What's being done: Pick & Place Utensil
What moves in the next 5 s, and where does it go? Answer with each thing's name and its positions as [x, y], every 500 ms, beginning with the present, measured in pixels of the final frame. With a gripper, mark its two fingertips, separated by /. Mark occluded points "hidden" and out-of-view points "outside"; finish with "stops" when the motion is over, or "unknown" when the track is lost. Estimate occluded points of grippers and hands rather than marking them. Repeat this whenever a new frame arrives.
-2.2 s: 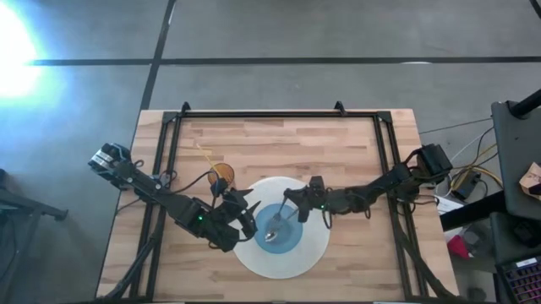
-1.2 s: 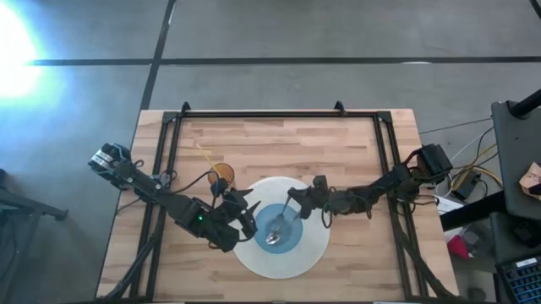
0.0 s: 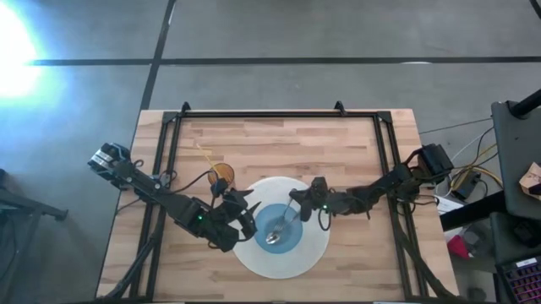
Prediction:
robot's left gripper: [253, 191]/[260, 201] [253, 191]/[260, 202] [253, 191]/[260, 201] [252, 189]/[258, 201] [260, 193]/[262, 206] [268, 186]/[267, 194] [246, 176]/[246, 176] [223, 174]/[223, 174] [214, 180]/[214, 180] [205, 184]/[205, 184] [206, 188]/[206, 188]
robot's right gripper: [289, 193]/[289, 193] [288, 194]/[290, 192] [292, 192]/[294, 187] [303, 188]/[304, 183] [310, 187]/[309, 181] [323, 181]/[321, 176] [340, 171]/[339, 170] [344, 171]/[344, 171] [352, 171]/[352, 171] stops

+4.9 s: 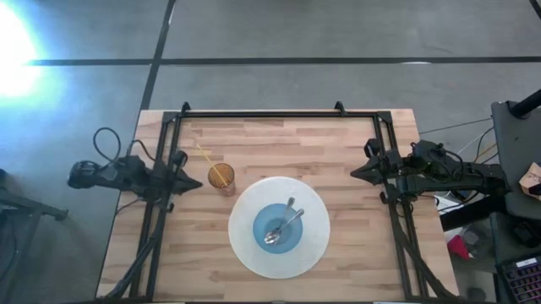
robot's left gripper: [206, 187]/[206, 187] [208, 193]/[208, 193] [211, 195]/[211, 195] stops
robot's right gripper: [350, 174]/[350, 174] [350, 174]/[350, 174] [346, 178]/[346, 178] [339, 176]/[339, 176] [337, 176]/[337, 176] [346, 172]/[346, 172] [344, 174]/[344, 174] stops

